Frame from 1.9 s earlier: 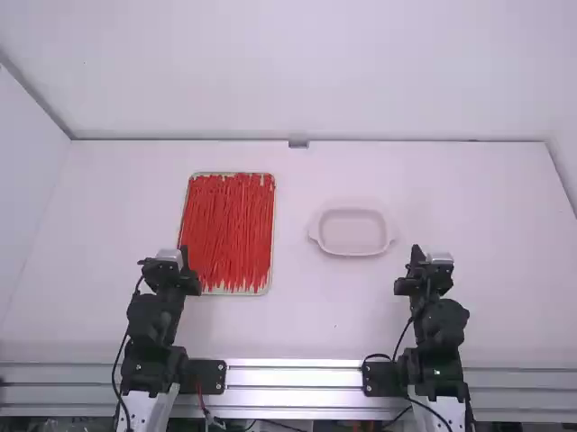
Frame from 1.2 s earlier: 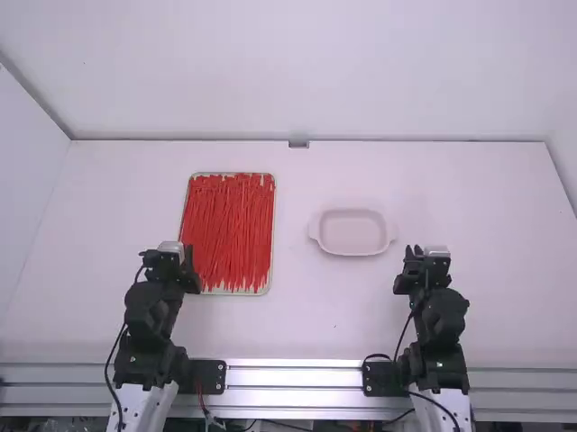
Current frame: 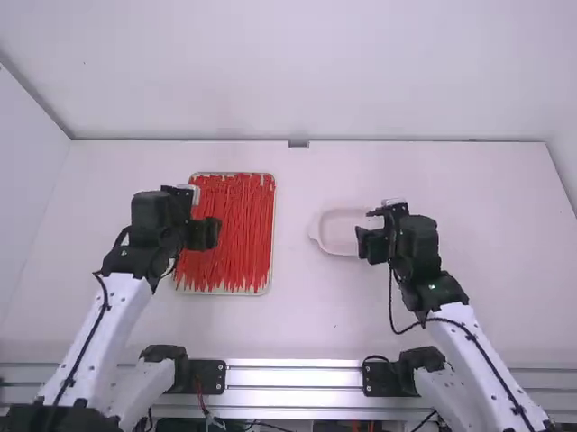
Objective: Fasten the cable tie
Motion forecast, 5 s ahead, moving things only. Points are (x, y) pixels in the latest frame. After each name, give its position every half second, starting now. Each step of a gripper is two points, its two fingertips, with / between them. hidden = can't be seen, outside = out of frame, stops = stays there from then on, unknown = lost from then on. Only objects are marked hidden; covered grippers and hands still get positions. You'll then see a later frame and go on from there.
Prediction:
robot's left gripper: (191, 221)/(220, 223) (194, 214)/(228, 214) (195, 214)/(230, 214) (197, 207)/(231, 207) (191, 181)/(226, 181) (191, 167)/(226, 165) (210, 160)/(243, 166) (228, 157)/(258, 169) (229, 172)/(260, 179) (237, 174)/(262, 183) (232, 182)/(258, 188)
robot's right gripper: (356, 228)/(387, 222) (340, 228)/(376, 219) (337, 234)/(373, 226) stops

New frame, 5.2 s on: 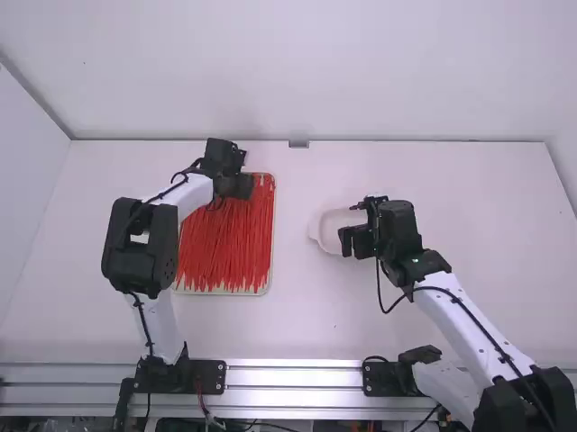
robot's left gripper: (231, 183)/(252, 187) (234, 186)/(247, 188) (235, 192)/(245, 193) stops

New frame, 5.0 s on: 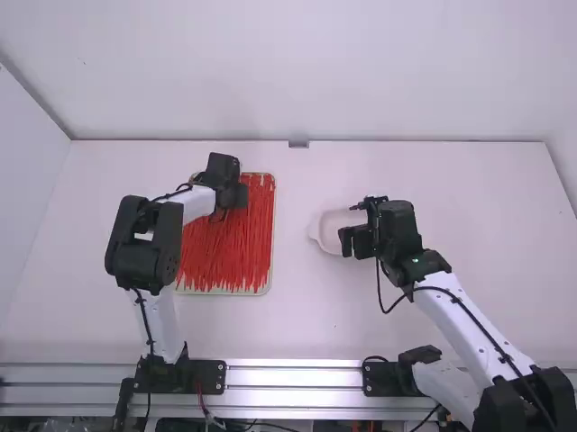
red cable tie: (222, 231) (222, 231) (222, 227) (220, 214) (219, 203) (218, 194) (246, 193) (272, 197) (282, 198) (286, 197) (290, 196)
robot's left gripper: (236, 196)/(243, 196) (238, 197)/(241, 197) (237, 192)/(239, 192) (229, 172)/(230, 172) (208, 125)/(210, 125) (210, 141)/(212, 142) (247, 146)/(249, 147) (278, 149)/(280, 150) (282, 149)/(283, 150) stops
robot's right gripper: (339, 232)/(375, 224) (339, 232)/(375, 224) (339, 232)/(375, 224) (338, 227)/(374, 219) (332, 210)/(368, 202) (320, 199)/(353, 187) (298, 201)/(326, 177) (271, 196)/(303, 170) (275, 189)/(294, 176) (274, 184)/(290, 173) (283, 179)/(283, 179)

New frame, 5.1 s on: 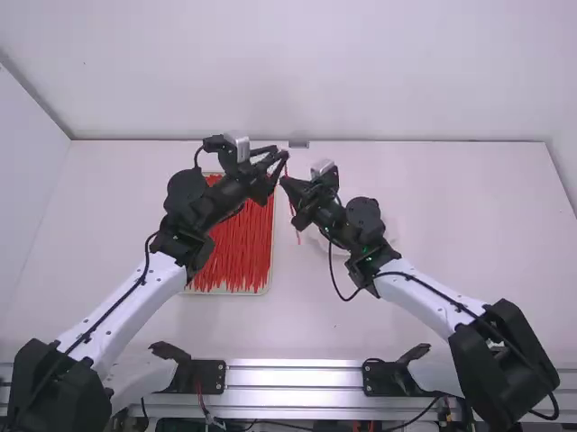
red cable tie: (291, 196) (306, 192) (321, 187) (316, 189) (314, 187) (312, 186) (311, 186) (307, 175) (298, 157) (296, 151) (298, 152)
robot's left gripper: (278, 148)/(287, 154) (255, 139)/(281, 154) (253, 115)/(272, 151) (298, 125)/(294, 162) (314, 137)/(309, 163) (322, 142)/(318, 164) (320, 153)/(320, 153) (319, 144)/(319, 144) (298, 119)/(298, 119) (299, 104)/(299, 104) (304, 108)/(304, 108)
robot's right gripper: (282, 179)/(282, 179) (300, 171)/(300, 171) (314, 171)/(314, 171) (307, 176)/(307, 176) (307, 172)/(307, 172) (303, 173)/(303, 173) (304, 171)/(304, 171) (300, 181)/(309, 162) (296, 192)/(309, 165) (292, 200)/(303, 170) (285, 202)/(292, 182)

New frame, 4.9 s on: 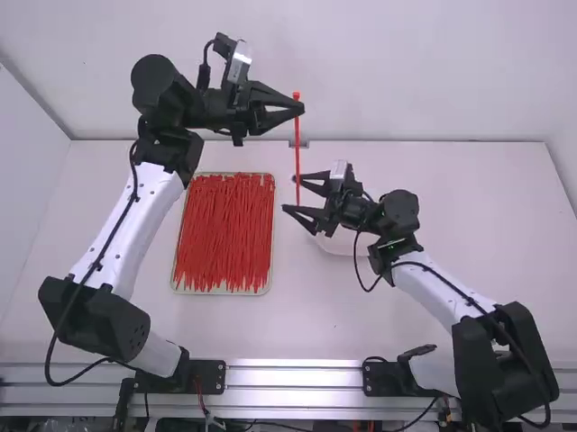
red cable tie: (298, 152) (298, 152) (305, 148) (320, 141) (337, 133) (351, 130) (346, 127) (342, 121) (347, 130) (336, 134) (326, 138)
robot's left gripper: (304, 108)/(304, 108) (304, 108)/(304, 108) (304, 107)/(304, 107) (294, 83)/(294, 120) (288, 91)/(292, 123) (281, 91)/(294, 117) (279, 88)/(294, 114) (284, 89)/(299, 114) (303, 86)/(320, 109) (309, 84)/(325, 104) (311, 83)/(325, 98)
robot's right gripper: (284, 205)/(293, 180) (290, 194)/(291, 190) (291, 191)/(291, 191) (304, 183)/(304, 183) (326, 170)/(326, 170) (340, 166)/(340, 166) (338, 166)/(338, 166) (344, 161)/(344, 161) (356, 173)/(356, 173) (349, 178)/(349, 178) (340, 180)/(340, 180)

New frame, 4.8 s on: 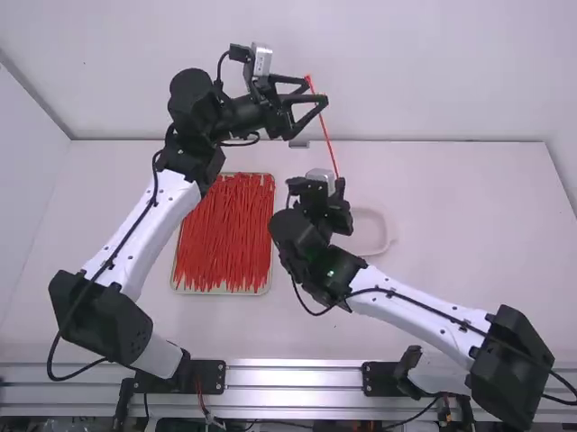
red cable tie: (327, 138) (324, 138) (321, 138) (318, 137) (299, 132) (282, 141) (277, 151) (283, 157) (290, 162) (297, 165) (301, 160)
robot's left gripper: (310, 82)/(326, 99) (311, 83)/(322, 93) (316, 88)/(316, 88) (316, 89)/(316, 89) (297, 84)/(297, 84) (279, 98)/(279, 98) (287, 116)/(287, 116) (290, 126)/(290, 126) (294, 125)/(294, 125) (306, 131)/(306, 131) (305, 102)/(301, 143)
robot's right gripper: (342, 180)/(342, 180) (339, 180)/(339, 180) (339, 179)/(339, 179) (336, 177)/(340, 178) (300, 181)/(341, 175) (287, 174)/(327, 156) (295, 172)/(325, 147) (305, 183)/(322, 152) (286, 197)/(297, 160) (291, 178)/(291, 178) (293, 174)/(293, 174)

